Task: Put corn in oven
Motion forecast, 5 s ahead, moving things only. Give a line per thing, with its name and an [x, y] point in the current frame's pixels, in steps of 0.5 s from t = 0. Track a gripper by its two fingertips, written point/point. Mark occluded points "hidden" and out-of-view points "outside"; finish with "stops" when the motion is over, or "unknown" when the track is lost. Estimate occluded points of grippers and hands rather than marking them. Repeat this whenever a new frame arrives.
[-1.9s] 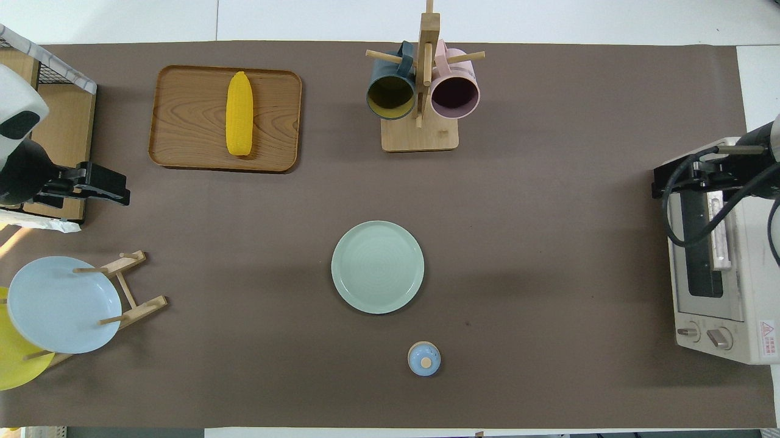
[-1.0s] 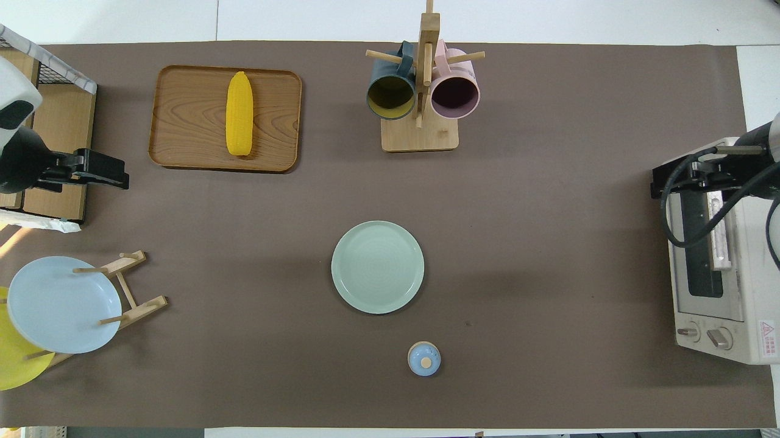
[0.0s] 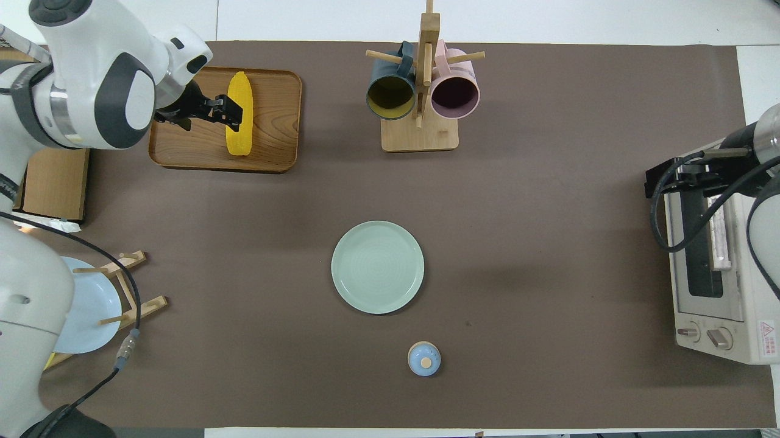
yellow corn cob: [240, 113] [240, 113] [240, 113] [240, 114] [235, 107] [250, 130] [320, 199] [362, 246] [376, 264] stops
toaster oven door: [702, 234] [702, 234] [702, 234] [702, 234] [702, 234] [700, 234] [689, 234] [674, 236] [658, 237] [646, 237] [639, 238]
robot's left gripper: [232, 124]/[187, 124] [246, 116]/[204, 112] [259, 123]/[219, 118] [254, 125]/[220, 119] [251, 122]/[227, 120] [257, 131]/[226, 132] [339, 208]/[308, 211] [377, 255]/[350, 256] [393, 273]/[366, 274] [395, 275]/[369, 275] [399, 272]/[356, 271]
robot's right gripper: [708, 189]/[650, 189] [691, 198]/[687, 198] [713, 210]/[712, 210] [719, 220]/[718, 220] [720, 224]/[719, 224] [721, 224]/[720, 224] [689, 224]/[688, 224] [647, 224]/[647, 225] [624, 226]/[623, 226] [606, 226]/[605, 226] [593, 229]/[592, 229]

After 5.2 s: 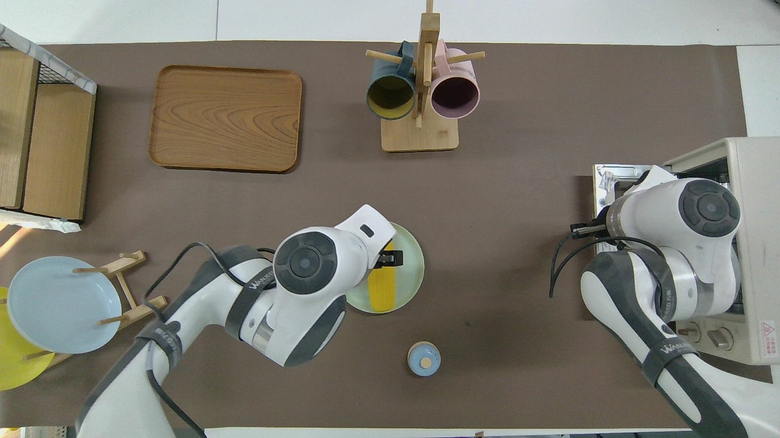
yellow corn cob: [381, 265] [381, 265] [381, 265] [381, 265] [381, 265] [381, 265] [387, 271] [435, 248] [520, 227] hidden hidden
light green plate: [378, 266] [378, 266] [378, 266] [378, 266] [378, 266] [378, 266] [385, 271] [430, 249] [519, 230] [636, 227] hidden
robot's left gripper: [385, 251]/[340, 253] [290, 187]/[240, 190] [184, 170]/[128, 171] [144, 211]/[79, 210] [135, 204]/[70, 205] [136, 201]/[72, 203] [135, 199]/[71, 200] [135, 200]/[71, 199] [135, 197]/[72, 196] [129, 197]/[65, 196] [124, 198]/[59, 198]
robot's right gripper: [587, 230]/[586, 230] [568, 235]/[567, 235] [526, 230]/[501, 232] [439, 237]/[411, 238] [352, 255]/[326, 254] [345, 269]/[321, 270] [344, 273]/[341, 274] [375, 256]/[374, 256] [464, 220]/[463, 220] [566, 234]/[565, 234] [624, 233]/[622, 233]

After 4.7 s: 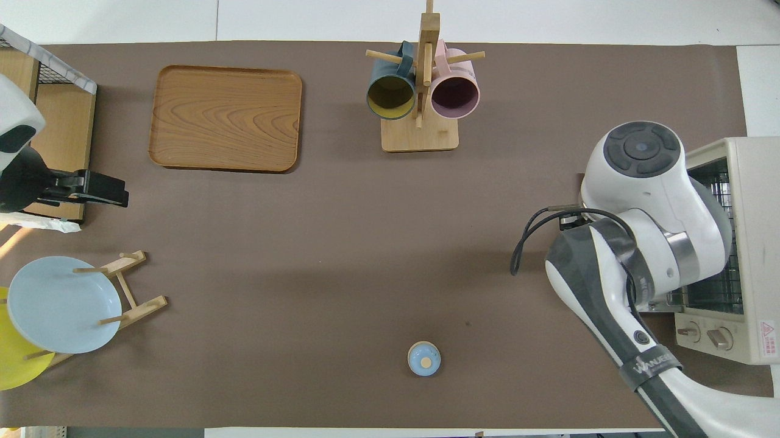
light green plate: [682, 227] hidden hidden hidden hidden [700, 238] stops
toaster oven door: [633, 238] [633, 238] [633, 238] [633, 238] [633, 238] [633, 238] [633, 238] [633, 238] [633, 238] [641, 238] [668, 236]
robot's right gripper: [594, 233]/[592, 233] [635, 234]/[634, 234] [656, 236]/[655, 236] [662, 237]/[642, 238] [660, 225]/[638, 227] [604, 219]/[604, 219] [582, 231]/[581, 231] [579, 236]/[579, 236] [582, 238]/[582, 238] [592, 238]/[591, 238] [666, 232]/[666, 232]

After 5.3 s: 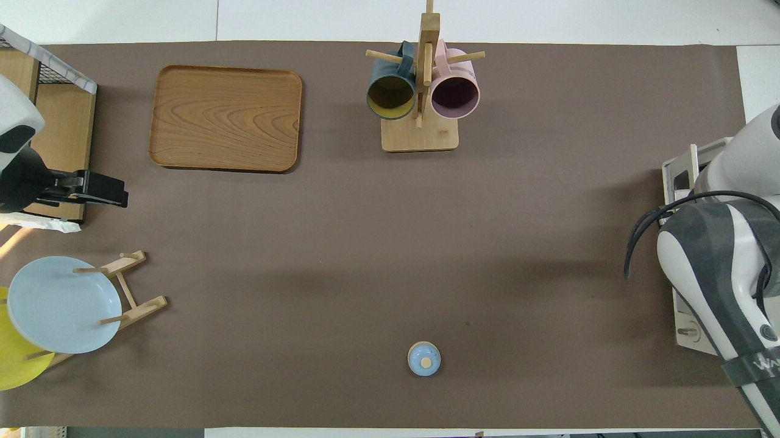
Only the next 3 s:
toaster oven door: [685, 235] [700, 234] stops
robot's right gripper: [686, 231]/[686, 231] [714, 231]/[714, 231] [738, 231]/[709, 236] [711, 206]/[650, 215] [709, 195]/[645, 204] [711, 192]/[647, 201] [720, 193]/[655, 200]

